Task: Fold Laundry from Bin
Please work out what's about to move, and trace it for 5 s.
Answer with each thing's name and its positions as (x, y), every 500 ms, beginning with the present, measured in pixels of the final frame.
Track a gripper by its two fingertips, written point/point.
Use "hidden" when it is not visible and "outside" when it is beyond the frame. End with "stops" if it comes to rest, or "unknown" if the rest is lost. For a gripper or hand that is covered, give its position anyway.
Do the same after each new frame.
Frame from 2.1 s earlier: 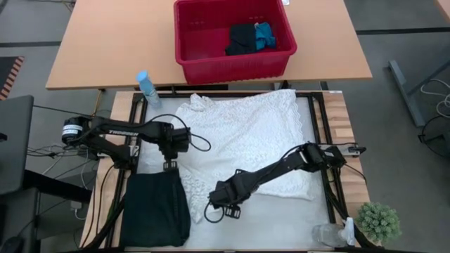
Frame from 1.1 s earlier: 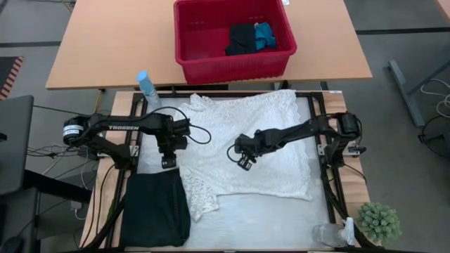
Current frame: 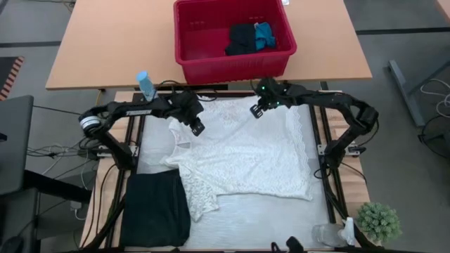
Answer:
robot's left gripper: (203, 124)/(203, 124) (197, 120)/(197, 120) (187, 113)/(187, 113) (187, 116)/(187, 116) (186, 119)/(186, 119) (185, 109)/(185, 109) (197, 101)/(197, 101) (195, 157)/(194, 161) (198, 186)/(195, 193) (194, 204)/(191, 209) (196, 215)/(192, 220)
robot's right gripper: (258, 106)/(258, 106) (264, 112)/(264, 112) (268, 111)/(268, 111) (269, 111)/(269, 110) (269, 110)/(269, 110) (276, 104)/(276, 103) (276, 117)/(276, 117) (301, 159)/(301, 156) (301, 179)/(300, 168) (291, 194)/(291, 183) (287, 202)/(287, 190)

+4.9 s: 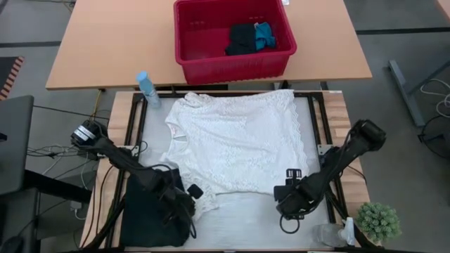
white lace shirt: (238, 148) (238, 148) (238, 148) (238, 149) (238, 149) (238, 146) (237, 140) (237, 134) stops
robot's left gripper: (195, 215)/(191, 219) (199, 216)/(194, 221) (201, 213)/(195, 219) (201, 213)/(196, 218) (198, 215)/(198, 215) (200, 197)/(200, 197) (199, 158)/(199, 158) (198, 132)/(198, 132) (196, 126)/(196, 126) (195, 126)/(195, 126) (191, 121)/(190, 126)
robot's right gripper: (289, 199)/(289, 188) (285, 205)/(285, 193) (285, 204)/(286, 192) (286, 202)/(288, 191) (288, 200)/(288, 200) (290, 192)/(290, 192) (288, 169)/(288, 169) (291, 151)/(291, 150) (292, 139)/(292, 139) (287, 143)/(288, 141) (282, 139)/(284, 135)

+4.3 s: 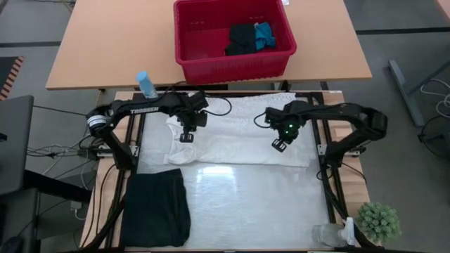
robot's left gripper: (196, 130)/(196, 130) (189, 128)/(188, 130) (190, 109)/(192, 117) (177, 144)/(179, 150) (178, 158)/(179, 164) (179, 160)/(179, 166) (178, 163)/(178, 166) (175, 163)/(175, 163) (171, 155)/(171, 155) (168, 151)/(168, 151) (162, 151)/(162, 151)
robot's right gripper: (288, 143)/(289, 142) (283, 141)/(284, 139) (282, 135)/(285, 129) (279, 132)/(283, 127) (276, 130)/(280, 125) (275, 130)/(279, 125) (275, 130)/(279, 125) (271, 133)/(274, 128) (260, 140)/(262, 136) (262, 148)/(263, 146) (271, 154)/(271, 154)

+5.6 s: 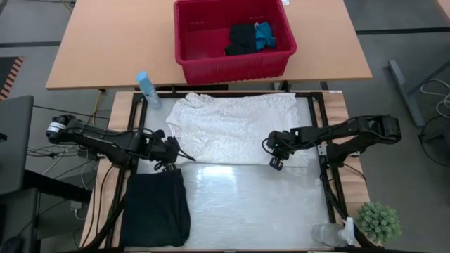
robot's left gripper: (175, 153)/(176, 155) (177, 150)/(180, 159) (178, 153)/(178, 154) (171, 149)/(171, 149) (169, 148)/(169, 149) (172, 145)/(175, 148) (208, 136)/(211, 140) (221, 152)/(223, 156) (217, 157)/(219, 161) (216, 152)/(218, 156) (215, 153)/(216, 156)
robot's right gripper: (272, 155)/(272, 154) (272, 155)/(272, 154) (272, 155)/(272, 154) (274, 156)/(275, 155) (277, 159)/(277, 159) (275, 159)/(276, 158) (274, 156)/(275, 154) (286, 155)/(287, 152) (293, 142)/(294, 139) (285, 145)/(286, 143) (297, 138)/(298, 137)

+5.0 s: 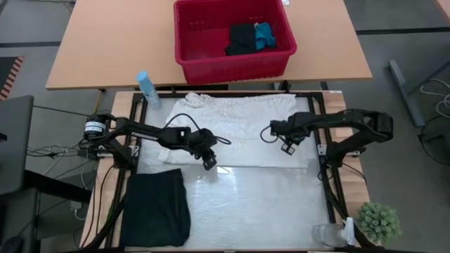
robot's left gripper: (215, 153)/(216, 156) (202, 136)/(204, 139) (181, 130)/(185, 134) (179, 131)/(182, 135) (179, 131)/(182, 135) (179, 131)/(182, 135) (179, 131)/(182, 135) (185, 144)/(188, 148) (185, 155)/(188, 158) (177, 157)/(181, 160) (176, 156)/(180, 159)
robot's right gripper: (297, 138)/(298, 137) (264, 129)/(265, 127) (219, 135)/(219, 127) (208, 149)/(206, 139) (206, 145)/(204, 135) (206, 145)/(203, 137) (205, 140)/(205, 140) (207, 129)/(207, 129) (208, 119)/(208, 119) (211, 124)/(212, 122) (199, 117)/(201, 109)

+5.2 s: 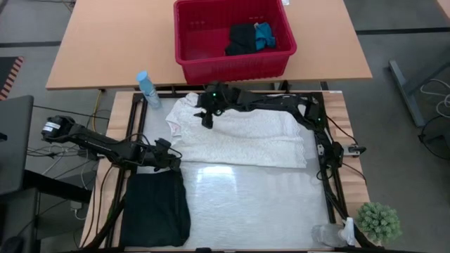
robot's left gripper: (176, 157)/(180, 159) (177, 158)/(181, 160) (176, 159)/(180, 160) (176, 158)/(180, 160) (174, 157)/(178, 160) (174, 158)/(178, 160) (174, 150)/(177, 151) (169, 152)/(170, 152) (169, 155)/(170, 155) stops
robot's right gripper: (194, 117)/(196, 108) (185, 124)/(186, 116) (185, 129)/(187, 123) (187, 123)/(187, 123) (190, 116)/(190, 116) (193, 115)/(193, 114) (190, 113)/(191, 112) (192, 112)/(193, 111) (189, 114)/(189, 113) (211, 122)/(211, 120) (207, 123)/(207, 121)

